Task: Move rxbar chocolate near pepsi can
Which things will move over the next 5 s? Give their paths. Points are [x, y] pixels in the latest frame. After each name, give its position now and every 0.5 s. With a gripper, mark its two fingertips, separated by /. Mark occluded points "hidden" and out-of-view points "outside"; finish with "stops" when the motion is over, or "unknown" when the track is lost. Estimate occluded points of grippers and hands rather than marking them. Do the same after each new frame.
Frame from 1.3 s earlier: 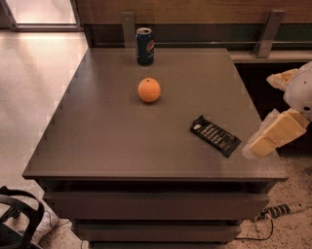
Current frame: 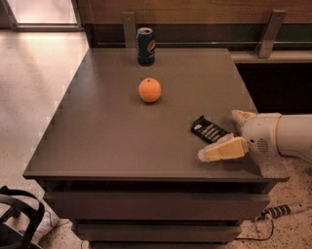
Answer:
black rxbar chocolate bar: [215, 136] [215, 136] [215, 136] [216, 135] [219, 133] stops
robot gripper with yellow fingers: [200, 156]/[234, 114] [199, 149]/[231, 114] [198, 143]/[228, 113] [199, 137]/[225, 114] [203, 132]/[220, 114] [206, 128]/[217, 115] stops

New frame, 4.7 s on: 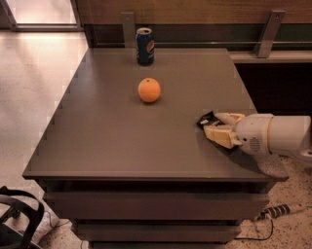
black rxbar chocolate bar: [220, 132] [220, 133] [219, 133] [219, 133] [219, 133] [219, 133] [219, 125] [223, 105] [217, 87] [204, 72] [191, 62]
robot gripper with yellow fingers: [205, 128]/[216, 115] [205, 129]/[216, 115] [205, 129]/[215, 116] [205, 129]/[215, 116] [205, 129]/[215, 116] [205, 129]/[215, 116] [204, 122]/[215, 108] [206, 102]/[217, 88] [200, 86]/[211, 71] [188, 71]/[198, 57] [175, 61]/[186, 48]

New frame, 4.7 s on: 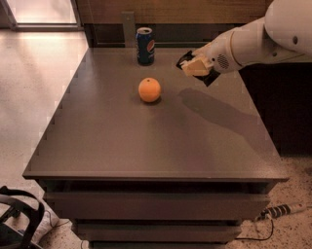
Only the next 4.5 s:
black rxbar chocolate bar: [198, 68] [191, 62] [192, 61] [194, 58] [195, 53] [190, 55] [189, 55] [186, 59] [183, 68] [181, 73]
robot gripper with yellow fingers: [182, 67]/[193, 53] [175, 61]/[186, 48] [176, 60]/[187, 48] [179, 55]/[189, 45] [179, 52]/[189, 41] [176, 53]/[186, 43] [174, 54]/[185, 44] [172, 57]/[185, 45] [167, 63]/[188, 45] [164, 67]/[190, 44]

